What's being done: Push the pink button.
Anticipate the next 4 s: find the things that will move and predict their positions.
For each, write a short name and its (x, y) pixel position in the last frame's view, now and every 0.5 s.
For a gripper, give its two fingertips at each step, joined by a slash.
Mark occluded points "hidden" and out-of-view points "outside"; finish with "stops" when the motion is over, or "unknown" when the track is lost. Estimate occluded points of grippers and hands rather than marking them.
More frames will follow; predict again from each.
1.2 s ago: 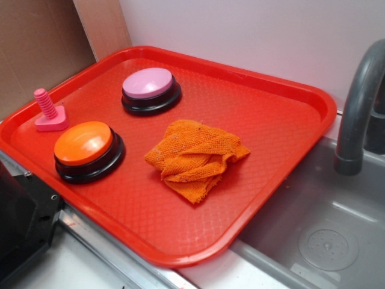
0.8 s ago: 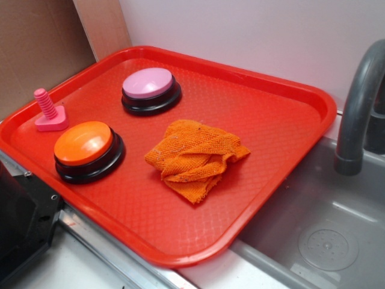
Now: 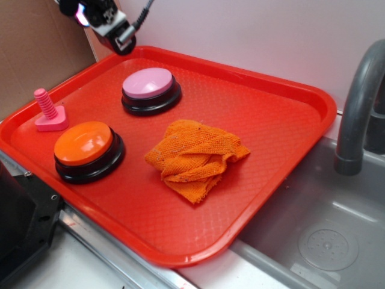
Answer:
robot's right gripper: (94, 22)/(126, 41) (89, 36)/(118, 50) (99, 44)/(128, 57) (135, 53)/(164, 66) (118, 71)/(145, 83) (122, 77)/(149, 91) (125, 69)/(152, 82) (125, 54)/(151, 66) (121, 46)/(148, 57)

